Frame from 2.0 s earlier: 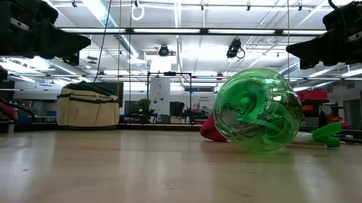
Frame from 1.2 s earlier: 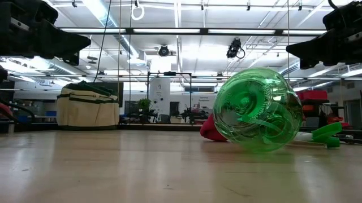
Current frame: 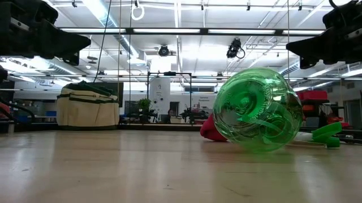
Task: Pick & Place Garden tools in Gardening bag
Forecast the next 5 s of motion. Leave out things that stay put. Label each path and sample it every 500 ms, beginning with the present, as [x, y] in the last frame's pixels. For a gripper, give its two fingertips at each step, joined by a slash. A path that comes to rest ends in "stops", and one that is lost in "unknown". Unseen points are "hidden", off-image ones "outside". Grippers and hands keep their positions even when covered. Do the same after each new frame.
robot's right gripper: [287, 47]/[287, 47] [286, 28]/[286, 28] [275, 8]/[275, 8] outside [267, 2]/[267, 2] outside [258, 1]/[258, 1] [250, 28]/[248, 30] [244, 27]/[241, 31] [258, 18]/[244, 27] [276, 27]/[254, 37]

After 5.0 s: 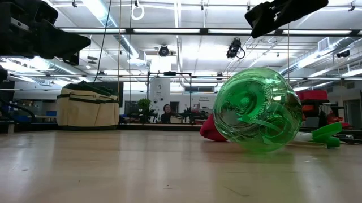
green spray bottle: [268, 113] [268, 113] [268, 113] [268, 113] [268, 113] [268, 113] [269, 113] [267, 108] [249, 84] [231, 60] [203, 20]
robot's right gripper: [276, 27]/[254, 37] [292, 44]/[263, 53] [295, 84]/[264, 87] [306, 107]/[269, 107] [299, 118]/[261, 116] [301, 137]/[263, 132] [297, 138]/[262, 133] [291, 137]/[267, 134] [289, 137]/[268, 134] [256, 97]/[238, 97] [198, 28]/[189, 33]

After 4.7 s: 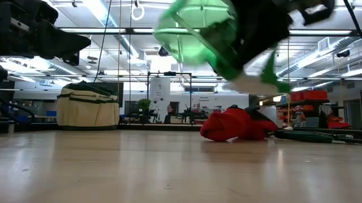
green spray bottle: [214, 39] [195, 7] [208, 2] [214, 1] [218, 1] hidden hidden hidden hidden hidden hidden
robot's left gripper: [91, 44]/[89, 42] [91, 44]/[89, 42] [91, 44]/[89, 42] [91, 44]/[89, 42] [91, 44]/[89, 42] [93, 45]/[90, 43] [93, 44]/[91, 43] [93, 40]/[91, 38] [93, 19]/[91, 17] outside outside
robot's right gripper: [231, 66]/[216, 69] [193, 9]/[186, 16] outside outside outside outside outside outside outside outside outside

